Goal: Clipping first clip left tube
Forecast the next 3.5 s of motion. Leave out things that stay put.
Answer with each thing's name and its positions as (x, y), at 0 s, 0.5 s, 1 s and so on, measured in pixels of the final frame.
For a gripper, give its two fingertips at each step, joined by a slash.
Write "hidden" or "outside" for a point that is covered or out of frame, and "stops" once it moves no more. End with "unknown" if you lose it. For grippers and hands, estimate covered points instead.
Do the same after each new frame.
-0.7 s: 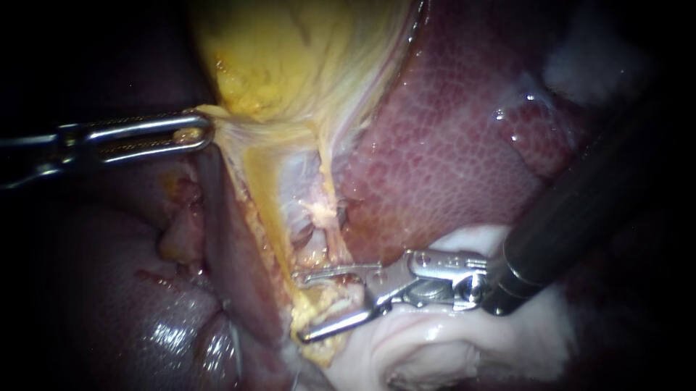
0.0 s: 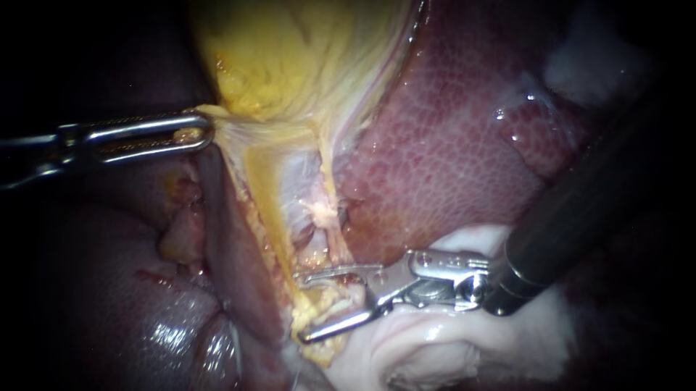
white surgical clip: (329, 301) (352, 278) (352, 278) (336, 294) (316, 304) (295, 312) stops
right gripper: (294, 276)/(300, 338) (318, 255)/(328, 315) (318, 256)/(329, 315) (303, 271)/(311, 330) (282, 284)/(294, 341) (258, 296)/(279, 347) (259, 298)/(282, 348) (264, 298)/(287, 348)

